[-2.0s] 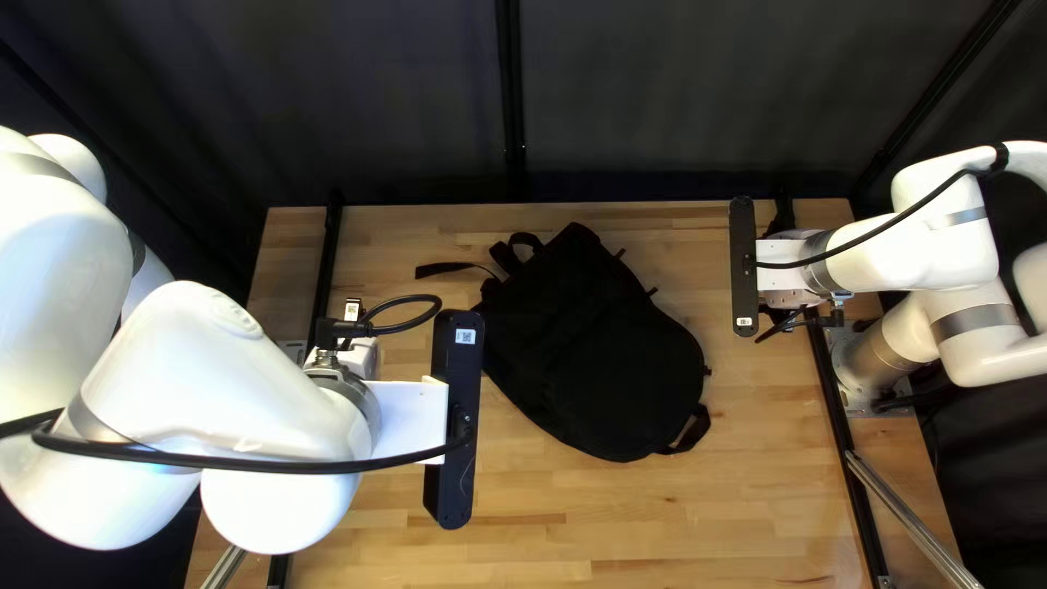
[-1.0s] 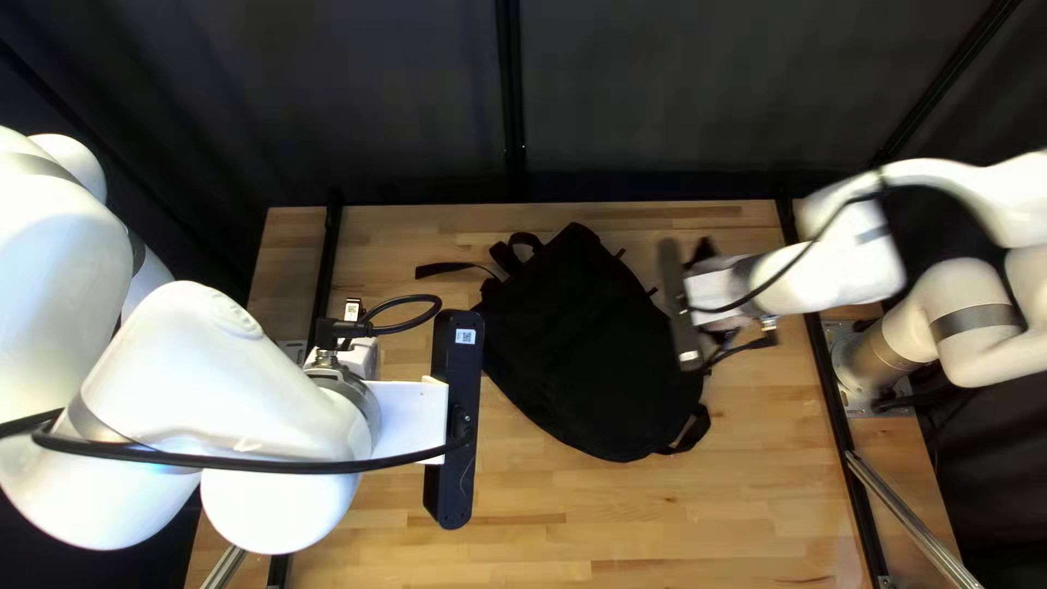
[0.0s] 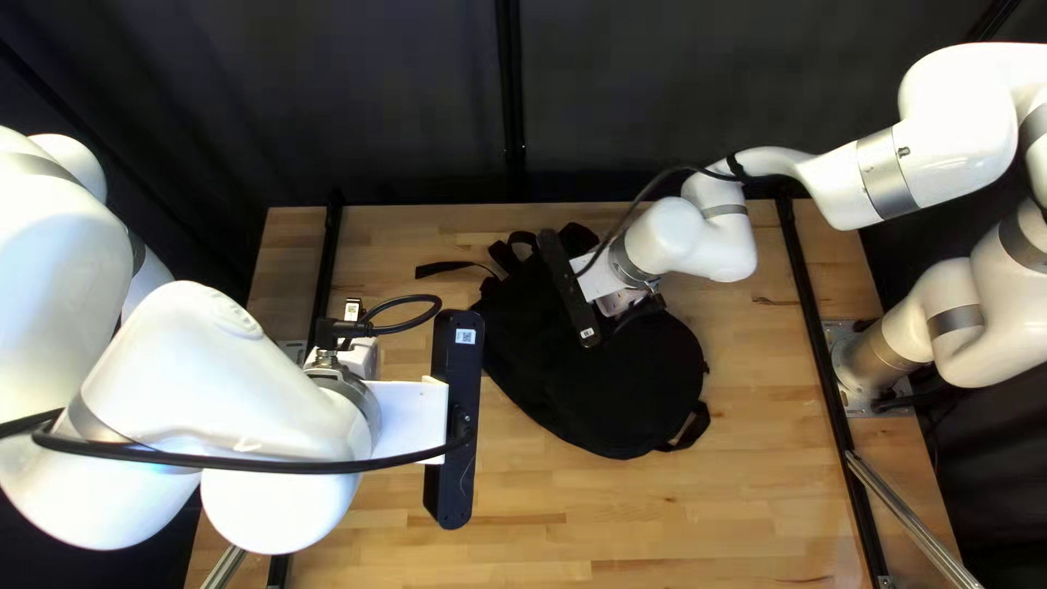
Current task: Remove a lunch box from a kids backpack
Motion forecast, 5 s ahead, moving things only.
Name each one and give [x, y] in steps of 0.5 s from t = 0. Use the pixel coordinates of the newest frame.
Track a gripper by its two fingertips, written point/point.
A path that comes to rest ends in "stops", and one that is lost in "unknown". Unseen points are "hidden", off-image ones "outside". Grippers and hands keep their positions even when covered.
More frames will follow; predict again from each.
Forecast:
black backpack: [587, 347] [586, 345] [586, 345] [590, 339] [595, 331] [598, 318] [595, 318] [597, 321] [602, 326] stops
robot's right gripper: [587, 296]/[587, 296] [602, 308]/[585, 266] [601, 317]/[586, 269] [578, 300]/[578, 300] [591, 286]/[591, 286] [604, 266]/[604, 266] [602, 269]/[602, 269] [605, 271]/[605, 271] [625, 288]/[625, 288] [608, 298]/[661, 278] [620, 333]/[667, 299]

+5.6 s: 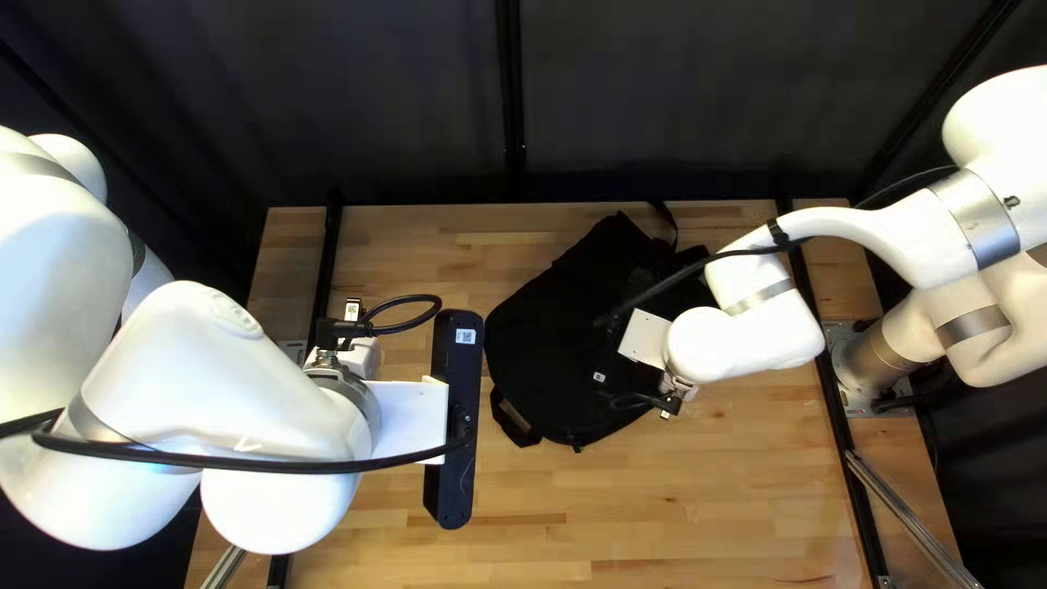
robot's left gripper: [365, 332]/[363, 416] [365, 332]/[363, 416] [365, 332]/[363, 416] [365, 332]/[363, 416] [365, 335]/[362, 420] [421, 400]/[430, 473] [470, 436]/[486, 499] [480, 434]/[487, 499] [556, 448]/[551, 506] [585, 436]/[563, 487] [589, 434]/[557, 479]
robot's right gripper: [669, 391]/[689, 337] [670, 400]/[683, 344] [704, 455]/[688, 397] [709, 433]/[682, 383] [701, 415]/[674, 366] [702, 415]/[677, 366] [712, 414]/[688, 364] [716, 412]/[692, 361] [723, 412]/[700, 361] stops

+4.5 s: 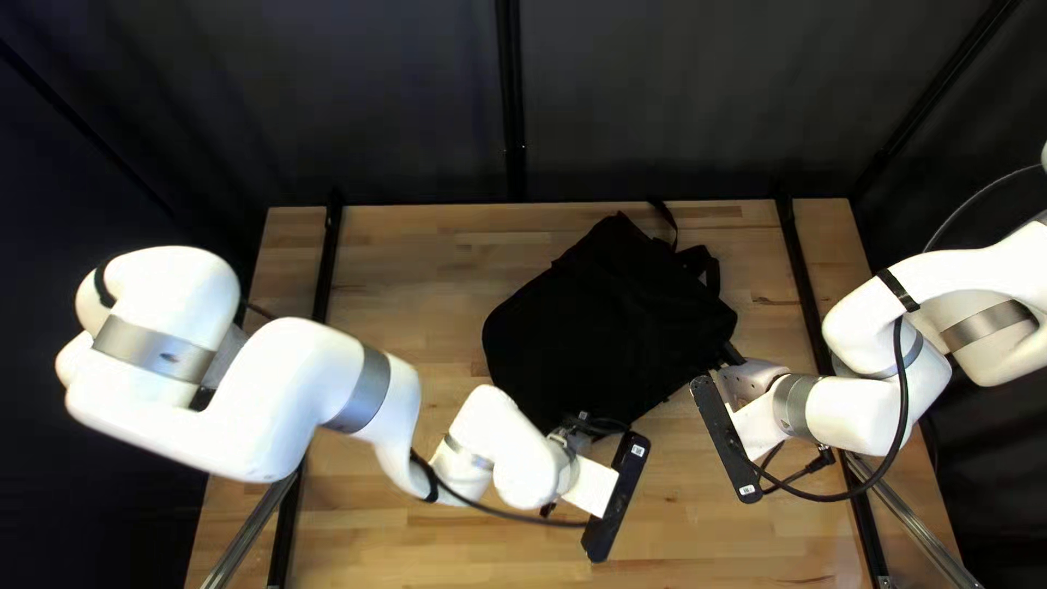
robot's left gripper: [584, 436]/[564, 488] [589, 434]/[558, 479] [591, 445]/[552, 483] [590, 446]/[549, 481] [595, 440]/[548, 466] [562, 444]/[562, 444] [562, 439]/[562, 439] [571, 453]/[571, 453] [564, 462]/[564, 462] stops
robot's right gripper: [723, 412]/[700, 362] [724, 409]/[700, 359] [725, 407]/[701, 357] [745, 401]/[722, 349] [758, 402]/[735, 348] [758, 400]/[734, 347] [754, 399]/[731, 347] [754, 399]/[731, 346] [757, 396]/[735, 343] [748, 385]/[731, 331] [724, 405]/[707, 353]

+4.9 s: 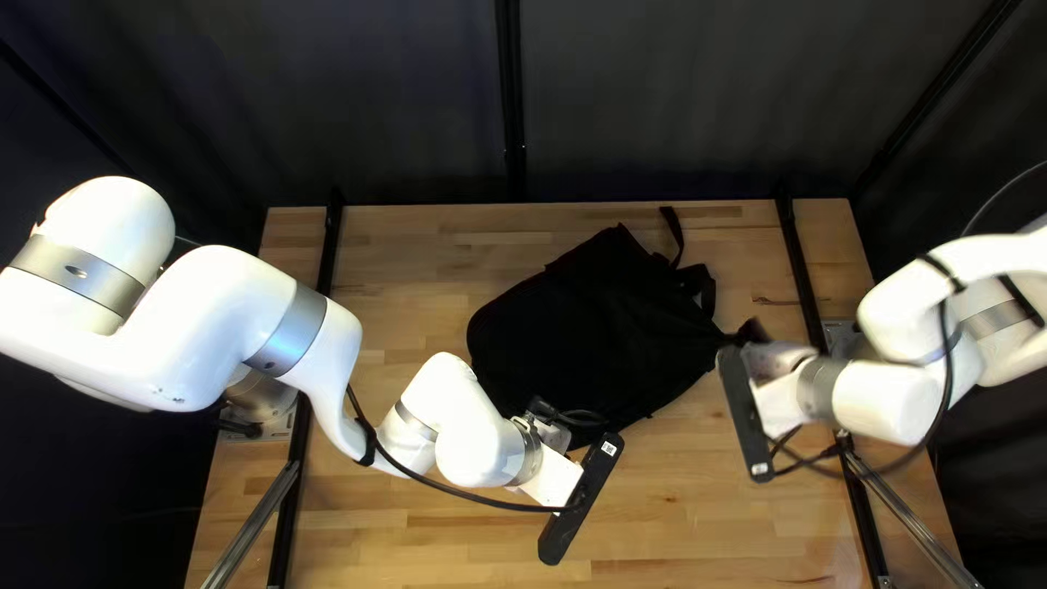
black backpack: [594, 340] [594, 340] [594, 340] [594, 340] [597, 340] [606, 341] [617, 343] [623, 344] [622, 349] [617, 368] [615, 375]
robot's left gripper: [559, 459]/[559, 459] [556, 458]/[556, 458] [556, 456]/[556, 456] [559, 452]/[559, 452] [558, 452]/[558, 452] [528, 424]/[528, 424] [516, 398]/[516, 398] [506, 374]/[506, 374] [499, 395]/[499, 395] [513, 451]/[513, 451] [532, 474]/[532, 474]
robot's right gripper: [739, 393]/[722, 339] [713, 415]/[698, 366] [681, 440]/[666, 392] [631, 418]/[616, 373] [607, 393]/[607, 393] [623, 397]/[623, 397] [630, 400]/[630, 400] [648, 426]/[630, 378] [675, 435]/[657, 383] [707, 414]/[690, 364] [688, 468]/[678, 415]

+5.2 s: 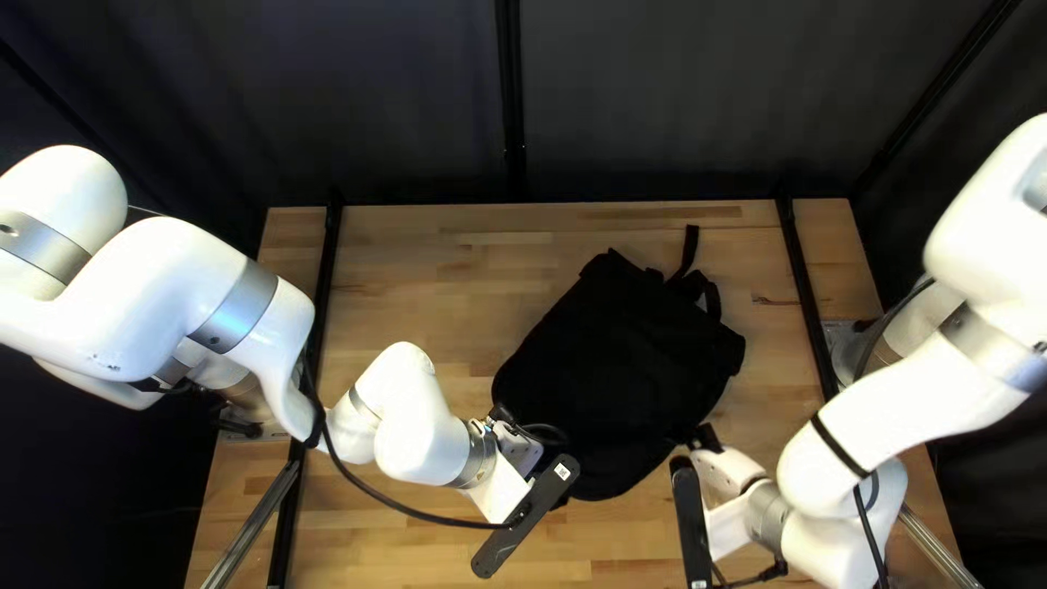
black backpack: [615, 376] [615, 376] [625, 379] [635, 382] [640, 384] [644, 381] [644, 372] [638, 365] stops
robot's left gripper: [535, 473]/[535, 473] [538, 468]/[538, 468] [536, 471]/[536, 471] [519, 442]/[519, 442] [513, 405]/[513, 405] [515, 386]/[515, 386] [509, 402]/[509, 402] [514, 420]/[514, 420] [525, 428]/[525, 428] stops
robot's right gripper: [680, 487]/[672, 434] [636, 507]/[629, 456] [591, 465]/[591, 465] [608, 470]/[608, 470] [609, 475]/[609, 475] [615, 472]/[615, 472] [643, 451]/[643, 451] [691, 455]/[664, 408] [686, 453]/[662, 401] [643, 483]/[627, 426] [617, 481]/[608, 429]

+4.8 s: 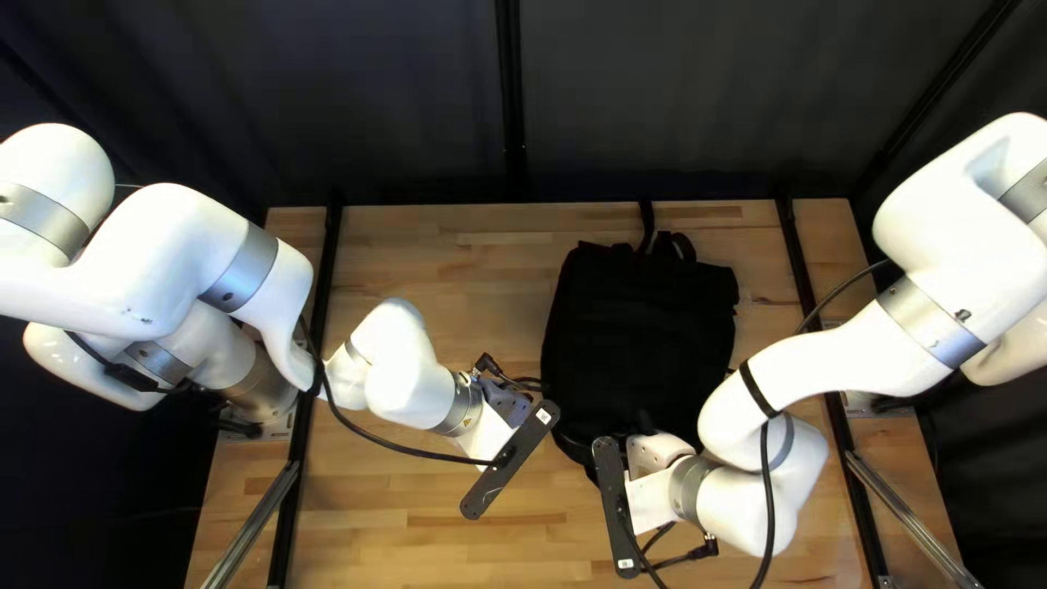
black backpack: [636, 360] [636, 360] [631, 375] [625, 389] stops
robot's left gripper: [527, 433]/[527, 433] [528, 433]/[528, 433] [526, 413]/[526, 413] [522, 378]/[522, 378] [524, 365]/[524, 365] [536, 345]/[507, 389] [523, 374]/[492, 424] [517, 394]/[485, 445] [520, 397]/[490, 448] stops
robot's right gripper: [627, 484]/[615, 428] [596, 452]/[596, 452] [593, 469]/[593, 469] [600, 492]/[600, 492] [598, 499]/[598, 499] [598, 496]/[598, 496] [616, 515]/[591, 461] [657, 482]/[631, 428] [673, 495]/[650, 441] [658, 504]/[635, 451] [657, 507]/[635, 455]

